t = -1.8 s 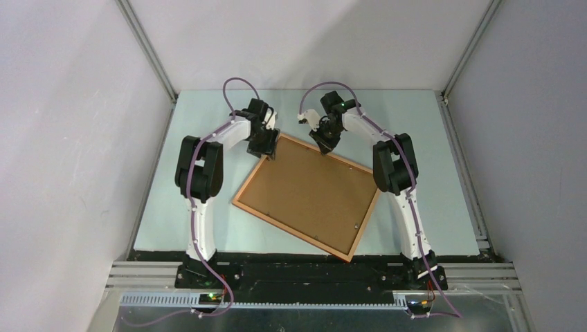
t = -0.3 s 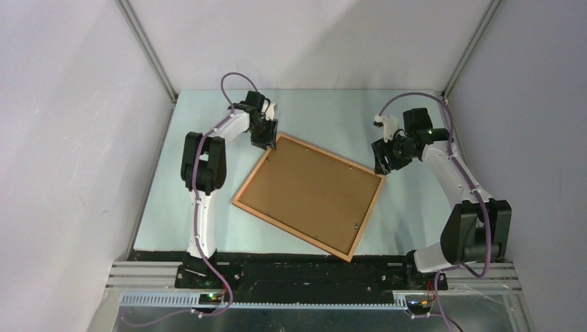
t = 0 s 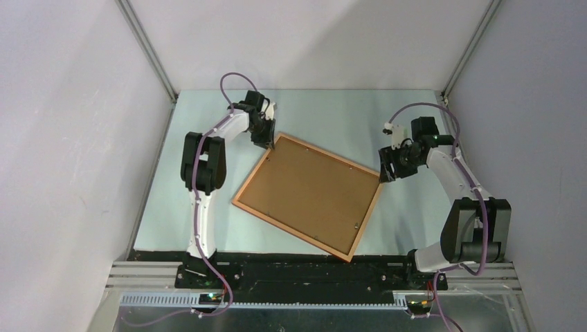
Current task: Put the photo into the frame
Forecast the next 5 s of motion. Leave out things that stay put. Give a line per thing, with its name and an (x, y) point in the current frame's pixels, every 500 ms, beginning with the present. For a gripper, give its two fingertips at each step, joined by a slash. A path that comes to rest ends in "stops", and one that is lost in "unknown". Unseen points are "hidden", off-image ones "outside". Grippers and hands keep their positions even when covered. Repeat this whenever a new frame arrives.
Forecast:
robot's left gripper: (270, 149)/(274, 149) (271, 149)/(274, 149) (267, 151)/(270, 151) (259, 157)/(262, 157) (253, 162)/(256, 162) stops
robot's right gripper: (380, 181)/(392, 177) (381, 192)/(392, 190) (373, 189)/(384, 189) (367, 166)/(376, 168) (356, 141)/(365, 142) (359, 144)/(373, 144) (370, 156)/(392, 145) (395, 149)/(421, 145) (370, 182)/(392, 174) (366, 192)/(382, 184) (366, 186)/(377, 180)

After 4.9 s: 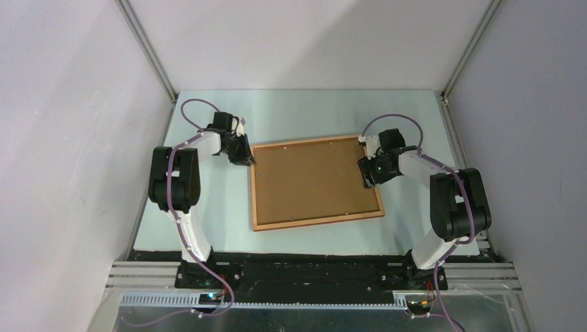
wooden picture frame with sunset photo: (313, 180) (313, 180) (313, 180) (313, 180) (313, 180) (313, 180) (313, 180) (313, 180) (313, 178) (315, 173) (318, 168)
robot's left gripper: (253, 164)/(255, 163) (253, 164)/(255, 163) (253, 164)/(255, 163) (253, 164)/(255, 163) (253, 164)/(255, 163) (253, 164)/(255, 163) (253, 164)/(255, 163) (253, 164)/(255, 163) (253, 163)/(256, 162) (257, 153)/(259, 153) (262, 146)/(264, 145)
robot's right gripper: (365, 186)/(377, 180) (367, 184)/(376, 180) (368, 186)/(376, 182) (371, 184)/(375, 182) (369, 184)/(376, 181) (365, 175)/(377, 170) (367, 171)/(376, 168) (368, 167)/(374, 166) (369, 168)/(371, 168) (371, 167)/(373, 167) (374, 163)/(376, 163)

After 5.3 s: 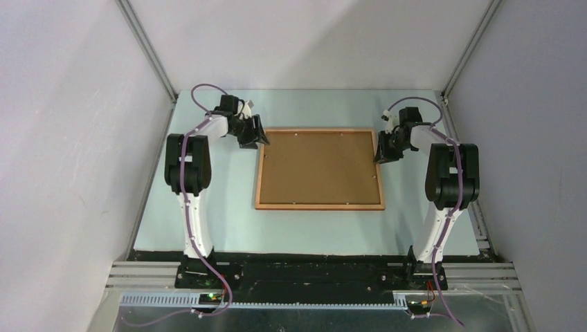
robot's left gripper: (259, 147)/(269, 144) (257, 154)/(267, 151) (260, 155)/(268, 153) (260, 155)/(266, 154) (262, 154)/(266, 154) (261, 155)/(265, 155) (261, 156)/(265, 156) (261, 156)/(264, 157) (256, 157)/(267, 159) (251, 153)/(269, 157) (240, 143)/(262, 148)
robot's right gripper: (375, 162)/(379, 162) (376, 160)/(380, 161) (375, 161)/(379, 161) (375, 160)/(379, 161) (376, 160)/(379, 160) (376, 160)/(379, 160) (376, 160)/(380, 160) (376, 160)/(380, 160) (376, 159)/(382, 160) (377, 153)/(386, 152) (358, 169)/(372, 160)

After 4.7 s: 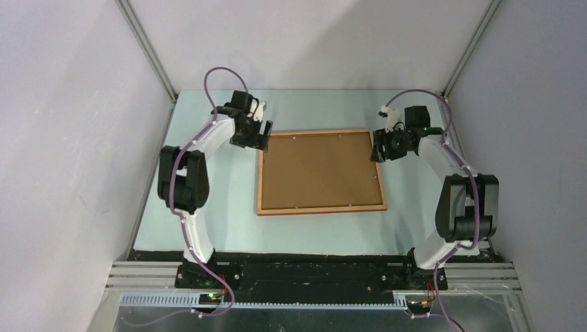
robot's left gripper: (246, 147)/(266, 151) (233, 143)/(257, 149) (228, 149)/(252, 159) (231, 154)/(254, 164) (232, 154)/(255, 165) (232, 156)/(255, 167) (232, 157)/(255, 167) (232, 157)/(254, 169) (233, 157)/(254, 176) (254, 162)/(268, 188) (285, 161)/(291, 189)
robot's right gripper: (371, 159)/(382, 156) (357, 176)/(374, 163) (346, 190)/(359, 172) (338, 212)/(346, 193) (339, 217)/(344, 200) (340, 216)/(344, 203) (340, 214)/(342, 204) (340, 211)/(340, 207) (338, 209)/(338, 206) (333, 194)/(334, 191) (334, 178)/(335, 176)

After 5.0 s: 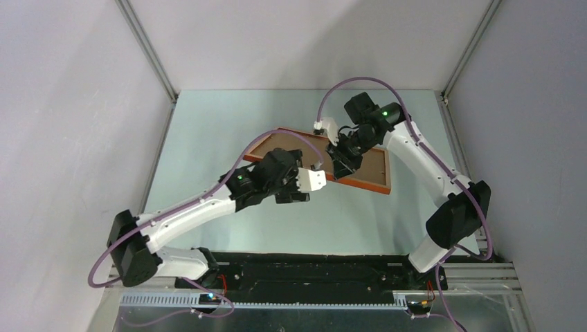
wooden picture frame with sunset photo: (323, 160) (327, 161) (328, 159) (328, 157) (324, 154) (316, 150) (300, 139) (290, 132) (299, 137) (298, 137) (294, 138)
robot's left gripper: (288, 159)/(293, 187) (298, 153)/(301, 176) (311, 161)/(311, 174) (312, 165)/(312, 171) (313, 156)/(314, 162) (314, 142)/(317, 147) (292, 116)/(296, 119) (289, 113)/(294, 115) (297, 117)/(301, 118) (291, 111)/(295, 112) (275, 110)/(279, 110)
robot's right gripper: (335, 178)/(335, 176) (340, 180)/(341, 178) (342, 177)/(343, 175) (345, 174)/(349, 167) (366, 145)/(378, 134) (386, 124)/(401, 118) (388, 128)/(402, 124) (385, 133)/(398, 130) (381, 137)/(393, 136) (378, 143)/(390, 143) (375, 149)/(385, 150)

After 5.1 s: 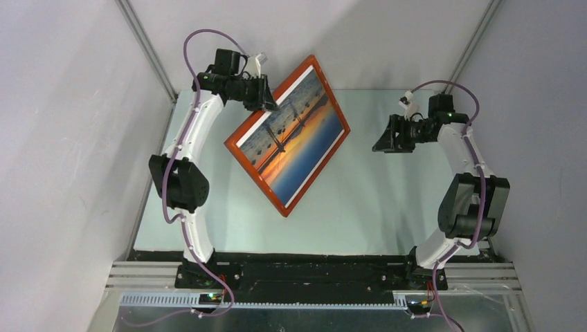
wooden picture frame with sunset photo: (293, 138) (293, 144) (304, 154) (310, 159) (312, 162) (313, 165) (313, 167) (314, 168) (326, 169) (349, 173) (349, 174)
robot's left gripper: (274, 110)/(278, 110) (267, 123)/(270, 123) (272, 145)/(276, 143) (277, 161)/(283, 157) (277, 163)/(289, 157) (270, 165)/(287, 159) (268, 167)/(287, 165) (267, 170)/(286, 170) (279, 180)/(296, 184) (303, 201)/(315, 209) (289, 167)/(305, 178)
robot's right gripper: (374, 149)/(384, 151) (364, 153)/(374, 156) (355, 159)/(364, 164) (354, 162)/(363, 168) (354, 162)/(363, 168) (354, 163)/(364, 169) (354, 163)/(364, 169) (357, 153)/(368, 158) (356, 146)/(367, 151) (359, 138)/(370, 141) (377, 139)/(392, 139)

